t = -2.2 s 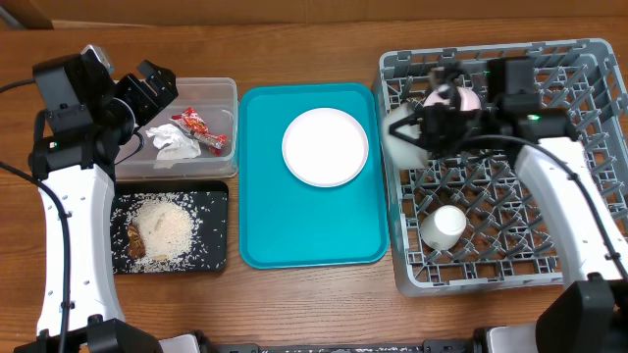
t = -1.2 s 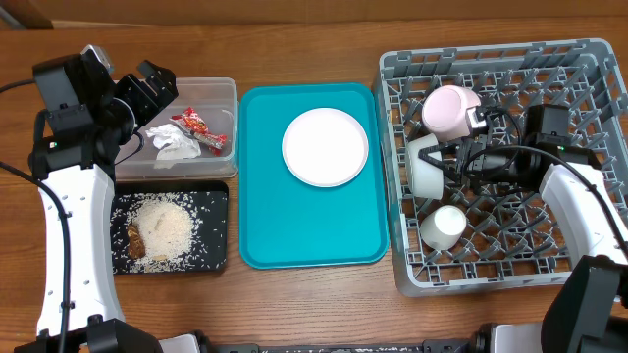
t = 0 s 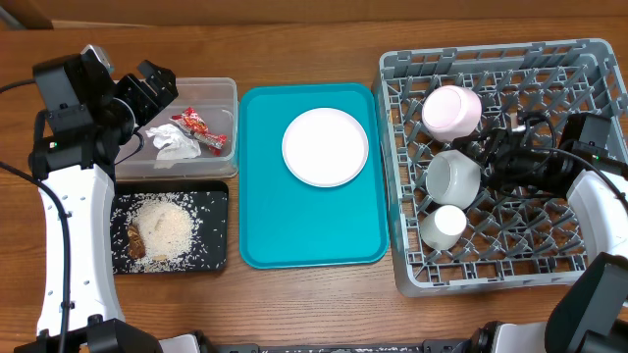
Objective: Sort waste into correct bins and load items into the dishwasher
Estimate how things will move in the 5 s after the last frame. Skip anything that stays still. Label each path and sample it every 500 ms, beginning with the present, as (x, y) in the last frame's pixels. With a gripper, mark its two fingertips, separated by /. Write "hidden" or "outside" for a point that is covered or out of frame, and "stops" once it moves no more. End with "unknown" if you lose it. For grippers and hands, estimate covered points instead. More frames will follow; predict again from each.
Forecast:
pale pink plate: (325, 147) (325, 147) (325, 147) (325, 147) (325, 147) (325, 147) (325, 147) (320, 153) (314, 162) (304, 176) (294, 190)
robot's right gripper: (453, 143)/(462, 159) (489, 126)/(496, 144) (467, 115)/(474, 130) (374, 131)/(393, 137) (326, 158)/(358, 154) (324, 149)/(349, 144) (313, 148)/(313, 148) (313, 159)/(313, 159) (299, 180)/(300, 180) (273, 212)/(275, 211) (266, 215)/(271, 212)

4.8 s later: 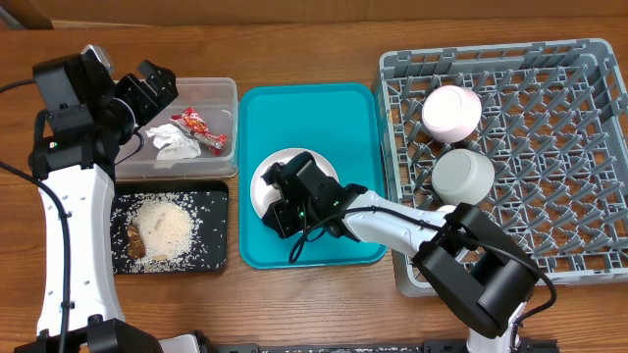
robot's right gripper: (265, 221)/(268, 219) (276, 194)/(284, 191) (310, 175)/(330, 170) (309, 171)/(341, 164) (318, 164)/(342, 159) (330, 165)/(347, 162) (332, 168)/(348, 165) (338, 171)/(351, 168) (348, 180)/(360, 178) (341, 168)/(354, 166) (337, 180)/(346, 178)

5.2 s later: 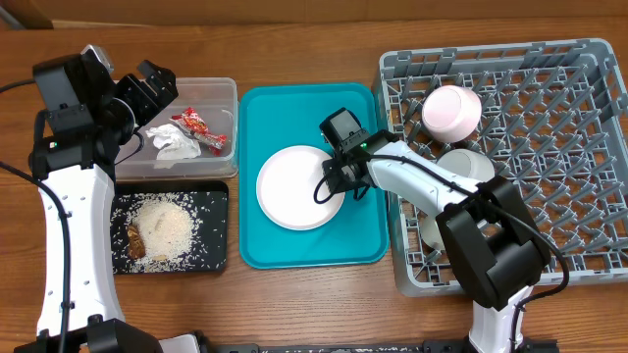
pale pink plate: (300, 187) (304, 170) (389, 108) (484, 90) (564, 101) (555, 115) (546, 118) (536, 121) (529, 124) stops
robot's right gripper: (340, 179)/(342, 178) (347, 153)/(347, 153) (422, 96)/(422, 96) (549, 82)/(549, 82) (626, 100)/(626, 100) (616, 109)/(617, 109) (605, 108)/(605, 108) (543, 102)/(601, 89) (492, 95)/(545, 79) (447, 91)/(485, 70) (445, 91)/(483, 70)

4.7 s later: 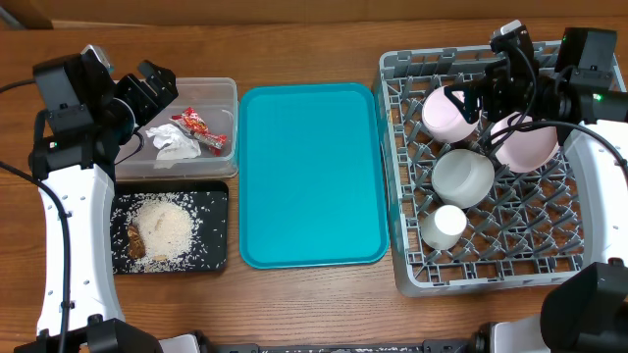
robot's right gripper: (445, 91)/(483, 70) (445, 91)/(483, 70) (445, 91)/(483, 70) (443, 87)/(485, 57) (418, 137)/(470, 76) (438, 257)/(499, 189) (430, 227)/(485, 187) (444, 199)/(495, 184) (441, 202)/(488, 197) stops

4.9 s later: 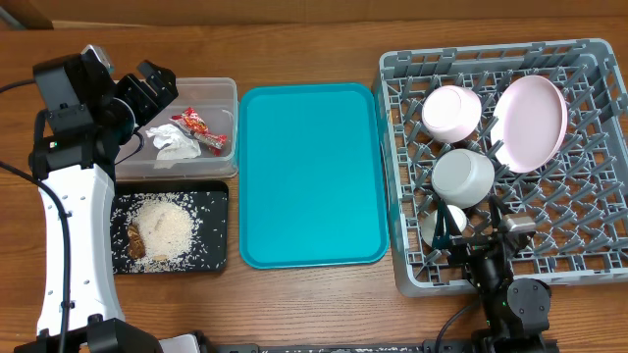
robot's left gripper: (140, 107)/(173, 75) (140, 107)/(173, 75) (208, 91)/(252, 74) (219, 107)/(267, 101) (220, 202)/(264, 196) (213, 208)/(254, 206) (203, 214)/(245, 211) (188, 204)/(240, 212) stops

